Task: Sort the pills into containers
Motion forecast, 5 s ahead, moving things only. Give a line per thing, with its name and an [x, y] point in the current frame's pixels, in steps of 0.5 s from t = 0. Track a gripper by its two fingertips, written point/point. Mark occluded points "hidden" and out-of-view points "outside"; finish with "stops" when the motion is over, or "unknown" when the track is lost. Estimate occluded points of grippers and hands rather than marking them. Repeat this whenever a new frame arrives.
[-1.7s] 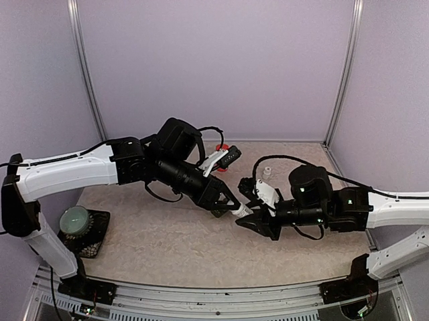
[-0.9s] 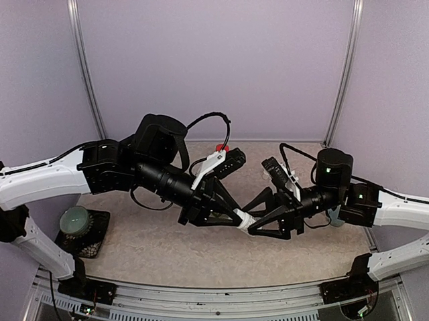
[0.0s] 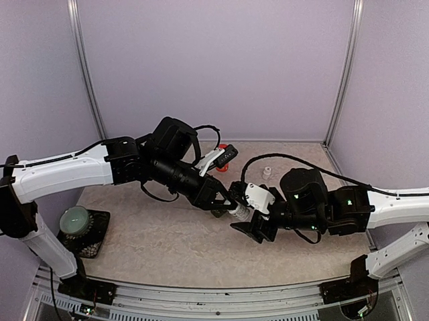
white pill bottle: [239, 211] [242, 205] [244, 199] [247, 193] [249, 191] [255, 187] [258, 185] [255, 187] stops
robot's left gripper: [230, 203]/[235, 206] [231, 202]/[235, 205] [230, 193]/[237, 203] [232, 181]/[242, 193] [241, 178]/[253, 191] [227, 179]/[238, 189] [225, 175]/[235, 184] [247, 177]/[255, 189] [251, 186]/[256, 194] [252, 184]/[256, 190] [250, 179]/[255, 185]
robot's right gripper: [232, 225]/[243, 200] [235, 216]/[240, 205] [253, 203]/[256, 192] [244, 205]/[247, 196] [243, 203]/[247, 195] [251, 203]/[254, 195] [255, 196]/[258, 187] [249, 201]/[252, 192] [249, 201]/[252, 193] [249, 198]/[253, 189] [249, 197]/[253, 188]

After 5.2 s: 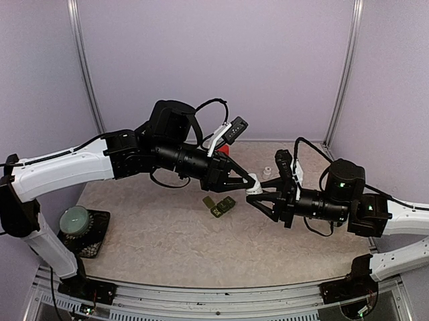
white pill bottle: [253, 185] [237, 181] [193, 178] [189, 179] [188, 179] hidden hidden [188, 179] stops
robot's left gripper: [250, 180]/[253, 183] [234, 172]/[239, 175] [188, 170]/[194, 171] [185, 178]/[191, 178] [184, 174]/[192, 175] [180, 176]/[193, 178] [190, 176]/[204, 177] [200, 192]/[213, 192] [203, 193]/[216, 194] [206, 194]/[219, 195] [203, 193]/[216, 193]
robot's right gripper: [248, 198]/[252, 189] [246, 201]/[263, 177] [253, 201]/[273, 180] [256, 209]/[275, 189] [256, 209]/[275, 190] [253, 209]/[273, 190] [243, 188]/[257, 183] [231, 192]/[240, 192] [226, 199]/[235, 200] [225, 203]/[232, 203] [225, 204]/[230, 203]

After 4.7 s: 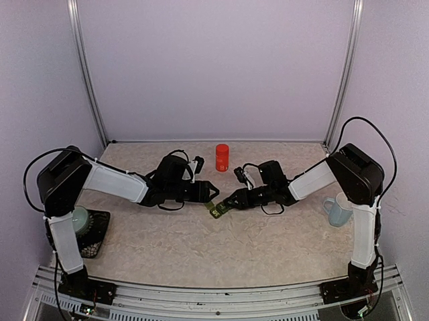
robot's left gripper: [205, 192]/[218, 192] [202, 196]/[215, 196] [201, 201]/[214, 202] [209, 205]/[220, 206] [215, 213]/[226, 215] [213, 216]/[224, 219] [203, 192]/[217, 193] [212, 202]/[225, 204] [215, 212]/[227, 214] [218, 213]/[230, 215] [216, 220]/[227, 222]

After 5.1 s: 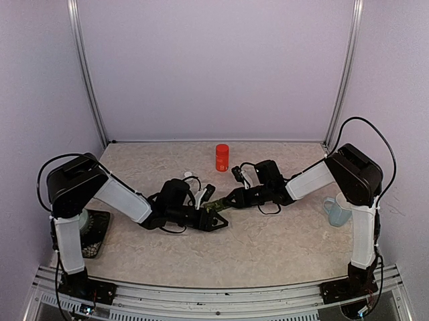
robot's left gripper: [217, 222]/[227, 224] [218, 196]/[225, 192] [211, 208]/[216, 198] [211, 211]/[217, 201] [208, 211]/[217, 200] [208, 195]/[218, 187] [194, 206]/[208, 200] [187, 211]/[200, 204] [186, 210]/[198, 204] [184, 208]/[197, 203] [182, 206]/[197, 204]
robot's right gripper: [224, 203]/[228, 202] [224, 202]/[228, 202] [223, 202]/[228, 202] [223, 202]/[228, 202] [224, 204]/[228, 203] [221, 200]/[229, 199] [220, 197]/[227, 187] [221, 209]/[223, 194] [224, 209]/[225, 195] [219, 209]/[223, 197] [220, 207]/[223, 200]

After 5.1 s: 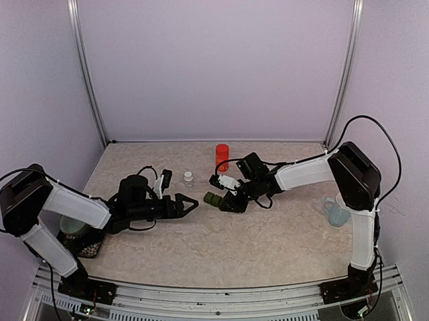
green pill organizer: [216, 201] [211, 201] [210, 199] [210, 198] [206, 196] [205, 207] [204, 213] [206, 209] [209, 197] [210, 191] [211, 190]
robot's left gripper: [182, 206]/[197, 203] [193, 199]/[203, 192] [198, 196]/[202, 193] [199, 196]/[202, 195] [195, 197]/[197, 201] [194, 209]/[195, 216] [195, 210]/[195, 217] [194, 207]/[195, 217] [188, 203]/[195, 220] [190, 202]/[201, 206] [191, 193]/[206, 192]
robot's right gripper: [221, 208]/[224, 201] [212, 209]/[215, 198] [213, 205]/[216, 194] [212, 211]/[218, 190] [214, 212]/[217, 189] [221, 223]/[219, 202] [217, 226]/[215, 214] [214, 222]/[213, 217] [220, 204]/[221, 197] [220, 201]/[223, 194] [218, 201]/[221, 194]

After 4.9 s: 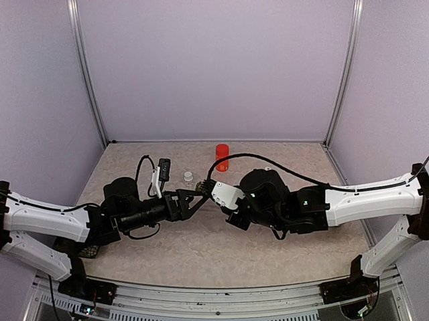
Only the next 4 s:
green pill organizer: [210, 191] [214, 189] [218, 192] [219, 187] [217, 186] [216, 188] [217, 189] [217, 191] [218, 194]
robot's left gripper: [193, 196]/[207, 195] [188, 188]/[201, 181] [195, 182]/[206, 168] [199, 190]/[208, 177] [202, 190]/[208, 179] [206, 189]/[209, 183] [207, 188]/[209, 183] [203, 190]/[206, 185] [205, 193]/[208, 187]
robot's right gripper: [220, 203]/[223, 196] [223, 200]/[226, 193] [229, 199]/[232, 192] [230, 191]/[232, 185] [229, 192]/[231, 186] [228, 194]/[229, 188] [227, 197]/[231, 180] [219, 207]/[229, 179] [219, 217]/[223, 201]

